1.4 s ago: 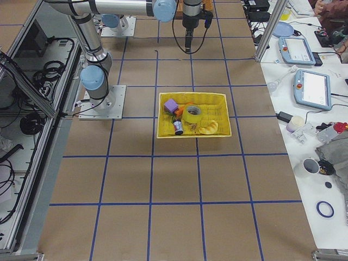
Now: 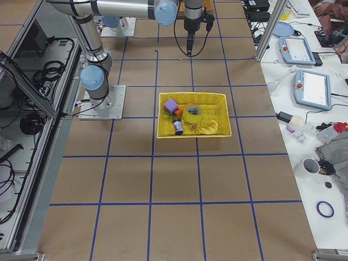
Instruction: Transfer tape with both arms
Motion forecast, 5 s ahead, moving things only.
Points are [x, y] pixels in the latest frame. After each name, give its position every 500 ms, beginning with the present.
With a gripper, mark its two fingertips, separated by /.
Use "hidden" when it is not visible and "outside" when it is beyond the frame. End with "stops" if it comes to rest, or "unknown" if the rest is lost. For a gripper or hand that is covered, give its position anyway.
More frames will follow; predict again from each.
yellow tape roll: [192, 114] [192, 114] [192, 114] [192, 114] [192, 114] [193, 112] [195, 107] [198, 87] [200, 61] [194, 51] [187, 47]
robot's right gripper: [191, 44]/[189, 55] [194, 53]/[193, 64] [203, 82]/[204, 95] [201, 103]/[203, 115] [192, 110]/[193, 122] [192, 117]/[193, 123] [194, 118]/[194, 121] [201, 96]/[201, 99] [199, 63]/[199, 65] [188, 50]/[187, 52] [179, 50]/[179, 52]

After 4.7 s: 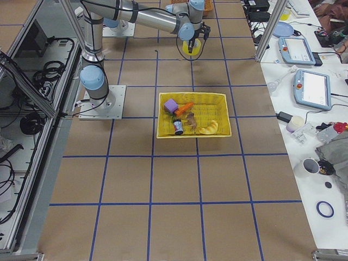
yellow tape roll: [191, 47] [184, 48] [177, 49] [176, 49] [176, 49] [176, 49] [176, 49] [179, 45] hidden hidden hidden
robot's left gripper: outside/[190, 5] outside/[190, 5] outside/[190, 6] [186, 14]/[185, 20] [180, 32]/[179, 38] [179, 40]/[178, 46] [178, 42]/[177, 47] [181, 41]/[180, 42] [189, 20]/[188, 21] [188, 2]/[188, 4] outside
robot's right gripper: [184, 49]/[183, 51] [177, 49]/[176, 52] [185, 42]/[183, 51] [197, 49]/[195, 59] [196, 49]/[194, 60] [195, 50]/[193, 61] [195, 51]/[193, 62] [196, 51]/[193, 62] [196, 51]/[194, 61] [197, 46]/[195, 57] [190, 40]/[188, 51]

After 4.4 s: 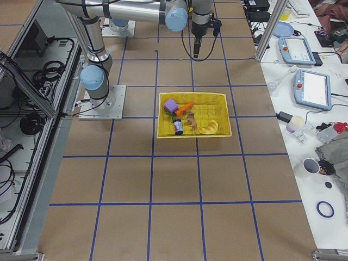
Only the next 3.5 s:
robot's left gripper: [189, 4]/[188, 5] outside [192, 0]/[191, 2] outside/[193, 1] outside outside outside outside
robot's right gripper: [198, 47]/[196, 58] [191, 41]/[190, 52] [186, 40]/[185, 51] stops

